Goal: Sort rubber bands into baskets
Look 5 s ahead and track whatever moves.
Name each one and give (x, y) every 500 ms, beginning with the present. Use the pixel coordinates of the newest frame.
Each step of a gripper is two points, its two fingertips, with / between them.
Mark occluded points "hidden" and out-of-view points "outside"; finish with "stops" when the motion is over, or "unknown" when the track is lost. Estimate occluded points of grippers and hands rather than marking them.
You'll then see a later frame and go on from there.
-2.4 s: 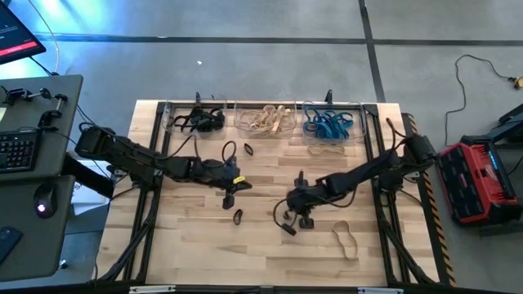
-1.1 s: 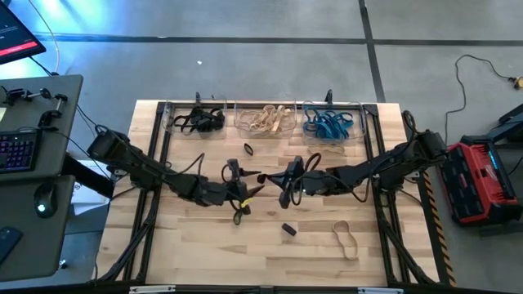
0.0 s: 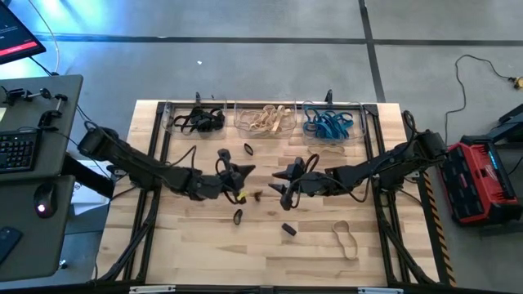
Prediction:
black rubber band: (258, 195) hidden hidden hidden (235, 176) hidden hidden hidden hidden (212, 125) (212, 127)
robot's left gripper: (256, 166)/(256, 166) (250, 188)/(250, 192) (248, 198)/(248, 205) (247, 192)/(247, 193) (224, 145)/(224, 145) (207, 119)/(207, 119) (207, 119)/(209, 122) (225, 127)/(228, 134) (238, 138)/(240, 146) (246, 155)/(247, 165) (247, 186)/(245, 195)
robot's right gripper: (269, 184)/(272, 176) (272, 189)/(276, 177) (272, 189)/(276, 177) (272, 189)/(276, 177) (273, 189)/(277, 177) (273, 189)/(277, 177) (276, 189)/(280, 177) (285, 211)/(288, 199) (291, 234)/(294, 222) (292, 229)/(293, 226) (280, 215)/(280, 214)

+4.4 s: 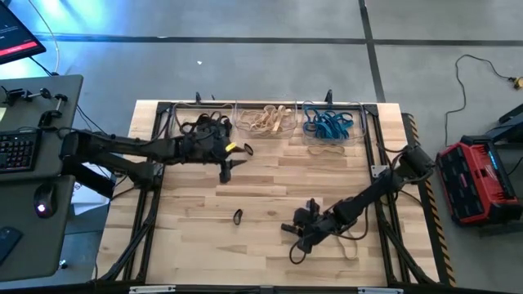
black rubber band: (288, 228) (282, 228) (282, 228) (282, 225) (279, 211) (261, 198) (260, 198) (247, 181) (231, 157) hidden hidden
robot's left gripper: (245, 151)/(247, 160) (247, 179)/(245, 189) (250, 194)/(247, 203) (250, 194)/(248, 203) (253, 193)/(251, 202) (258, 192)/(257, 203) (260, 197)/(259, 201) (254, 186)/(254, 187) (217, 136)/(217, 136) (206, 121)/(206, 121) (207, 116)/(207, 116)
robot's right gripper: (292, 231)/(293, 225) (282, 218)/(282, 218) (290, 226)/(290, 221) (286, 231)/(286, 224) (278, 207)/(278, 207) (266, 198)/(266, 198) (265, 199)/(265, 199) (267, 200)/(268, 192) (271, 197)/(273, 186) stops

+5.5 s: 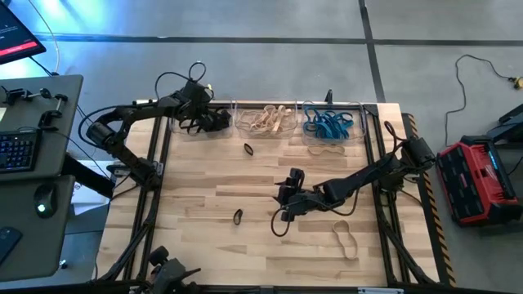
beige rubber band: (345, 240) (345, 240) (345, 240) (345, 240) (345, 240) (345, 240) (345, 240) (345, 240) (345, 240) (345, 240) (320, 218)
robot's left gripper: (202, 108)/(202, 108) (201, 101)/(204, 105) (199, 128)/(200, 129) (192, 138)/(192, 138) (189, 131)/(189, 131) (197, 131)/(197, 131) (211, 135)/(211, 135) (205, 131)/(205, 131) (207, 128)/(207, 128) (222, 135)/(222, 135) (228, 147)/(228, 147)
robot's right gripper: (273, 196)/(276, 185) (273, 196)/(275, 184) (273, 194)/(275, 186) (274, 192)/(274, 191) (280, 195)/(281, 193) (301, 208)/(305, 198) (313, 210)/(315, 205) (325, 222)/(326, 219) (334, 235)/(342, 224) (336, 231)/(338, 228) (303, 207)/(303, 207)

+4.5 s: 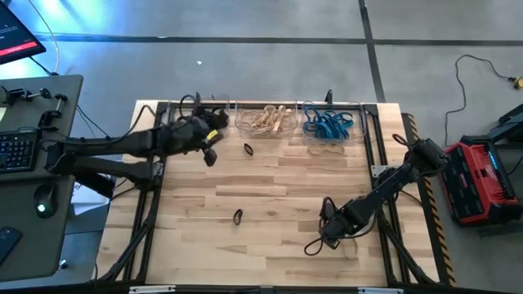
beige rubber band: (345, 240) (320, 218) (286, 165) (277, 127) (274, 121) (272, 121) (269, 121) stops
robot's left gripper: (222, 135)/(222, 135) (228, 147)/(228, 147) (228, 148)/(228, 148) (225, 148)/(225, 148) (226, 150)/(226, 150) (226, 150)/(226, 150) (226, 150)/(226, 150) (226, 150)/(226, 150) (227, 149)/(227, 149) (229, 161)/(229, 161) (230, 163)/(230, 163)
robot's right gripper: (336, 231)/(338, 228) (303, 207)/(303, 207) (272, 147)/(272, 147) (268, 112)/(268, 112) (270, 102)/(270, 102) (271, 106)/(271, 106) (269, 106)/(271, 103) (261, 113)/(265, 106) (258, 136)/(259, 135) (250, 160)/(253, 155) (250, 156)/(254, 151)

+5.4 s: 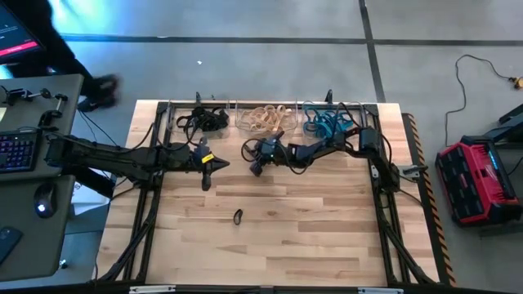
black rubber band: (248, 149) (235, 164) (232, 167) (233, 165) (232, 172) (231, 178) (230, 180) (232, 172) (230, 143) (223, 119) hidden
robot's left gripper: (229, 164)/(229, 164) (229, 164)/(229, 164) (230, 170)/(230, 178) (231, 168)/(231, 178) (231, 168)/(231, 178) (231, 170)/(230, 180) (230, 182)/(229, 186) (231, 173)/(231, 173) (226, 143)/(226, 143) (203, 119)/(203, 119) (198, 120)/(198, 120)
robot's right gripper: (250, 154)/(252, 152) (241, 165)/(241, 165) (239, 170)/(239, 170) (239, 170)/(239, 170) (238, 176)/(238, 176) (239, 182)/(239, 182) (238, 181)/(238, 181) (239, 179)/(240, 173) (250, 167)/(254, 157) (257, 162)/(261, 153) (259, 164)/(263, 155)

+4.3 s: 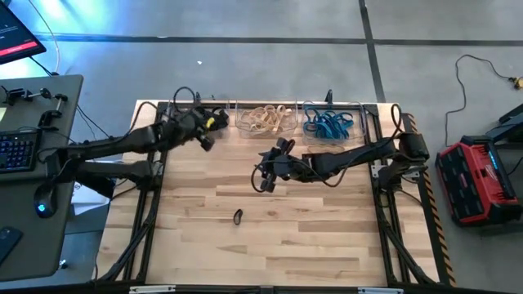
black rubber band: (223, 119) hidden hidden hidden hidden (208, 114) stops
robot's left gripper: (209, 122)/(209, 122) (198, 118)/(198, 118) (197, 118)/(200, 120) (194, 110)/(202, 115) (207, 111)/(214, 119) (219, 123)/(224, 132) (224, 134)/(227, 145) (233, 143)/(235, 154) (239, 150)/(240, 162) stops
robot's right gripper: (255, 164)/(259, 155) (259, 163)/(262, 154) (261, 164)/(265, 155) (271, 165)/(274, 159) (286, 167)/(286, 167) (300, 169)/(303, 165) (306, 170)/(310, 164) (308, 171)/(312, 165) (318, 153)/(323, 149) (318, 157)/(321, 153) (315, 159)/(316, 156)

